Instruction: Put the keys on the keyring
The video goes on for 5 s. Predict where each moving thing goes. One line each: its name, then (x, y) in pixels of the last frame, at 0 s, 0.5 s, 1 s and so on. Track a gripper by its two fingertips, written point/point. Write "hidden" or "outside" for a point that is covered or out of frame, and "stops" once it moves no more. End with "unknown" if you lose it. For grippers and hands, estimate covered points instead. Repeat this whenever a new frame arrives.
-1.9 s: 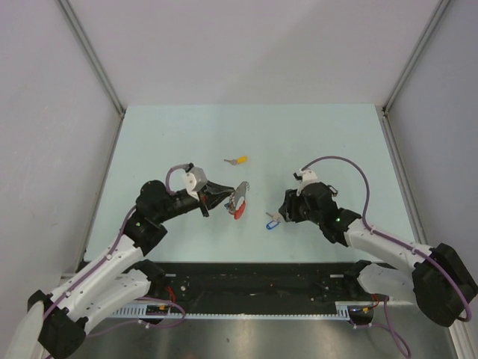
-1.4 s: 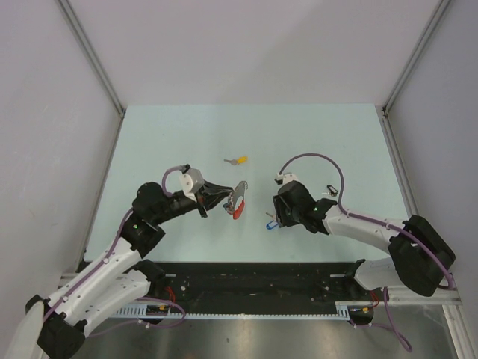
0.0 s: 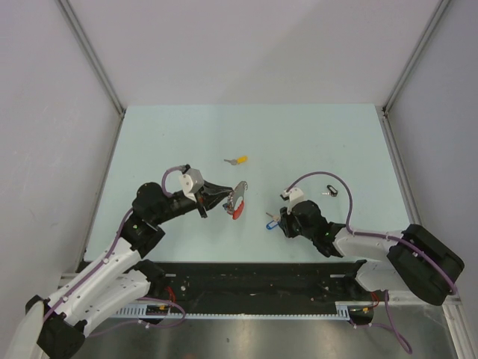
metal keyring holder with red grip: (238, 200) (238, 200) (238, 200) (238, 201) (238, 202) (242, 206) (249, 209) (251, 212) (250, 215) stops
key with blue tag: (273, 221) (272, 221) (272, 220) (274, 217) (276, 214) (276, 211) (272, 211) (265, 213) (259, 215) stops
robot's left gripper: (233, 189)/(233, 189) (233, 189)/(233, 189) (233, 189)/(233, 189) (233, 190)/(233, 190) (233, 190)/(233, 190) (238, 195)/(238, 195) (248, 197)/(248, 197) (248, 203)/(248, 203) (246, 205)/(246, 205) (245, 208)/(245, 208) (245, 209)/(245, 209)
robot's right gripper: (279, 223)/(283, 222) (278, 222)/(280, 220) (278, 221)/(280, 220) (278, 219)/(278, 219) (278, 216)/(278, 216) (277, 208)/(277, 208) (273, 207)/(273, 207) (265, 213)/(265, 213) (260, 210)/(260, 210) stops

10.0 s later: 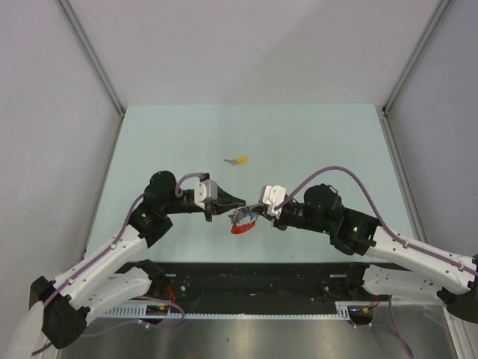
metal keyring holder with red grip: (243, 219) (246, 218) (245, 210) stops
key with blue tag: (252, 214) (248, 209) (258, 203) (261, 201) (255, 204) stops
robot's right gripper: (252, 209)/(252, 209) (249, 202)/(249, 202) (261, 202)/(261, 202) (259, 200)/(259, 200) (254, 199)/(254, 199) stops

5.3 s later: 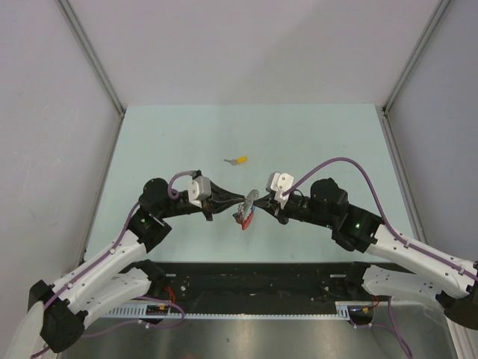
metal keyring holder with red grip: (248, 209) (249, 209) (249, 209) (251, 208) (253, 211) (251, 219) (250, 216) stops
robot's left gripper: (245, 198)/(245, 198) (245, 198)/(245, 198) (246, 198)/(246, 198) (248, 200)/(248, 200) (252, 208)/(252, 208) (250, 206)/(250, 206) stops

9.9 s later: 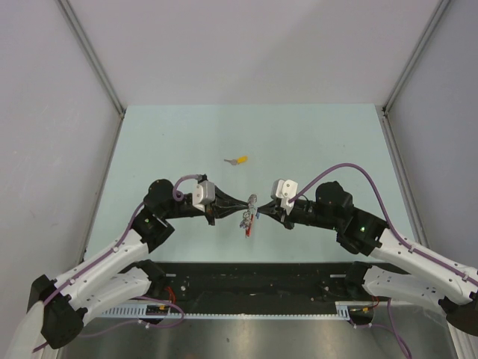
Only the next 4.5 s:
metal keyring holder with red grip: (249, 215) (249, 215) (249, 216) (250, 216) (250, 216) (250, 217) (252, 220) (250, 220) (250, 216) (238, 208)
key with blue tag: (258, 213) (258, 214) (257, 214) (257, 213) (258, 213) (258, 214) (258, 216) (255, 219) (256, 212) (277, 216)
robot's left gripper: (248, 205)/(248, 205) (248, 205)/(248, 205) (249, 205)/(249, 205) (249, 206)/(249, 206) (249, 206)/(249, 206) (250, 209)/(250, 209) (251, 210)/(251, 210) (253, 211)/(253, 211) (251, 206)/(251, 206) (232, 193)/(232, 193)
robot's right gripper: (258, 209)/(258, 209) (258, 209)/(258, 209) (257, 210)/(257, 210) (258, 209)/(258, 209) (258, 209)/(258, 209) (258, 210)/(258, 210) (258, 212)/(258, 212) (256, 214)/(256, 214) (258, 208)/(258, 208) (279, 209)/(279, 209)

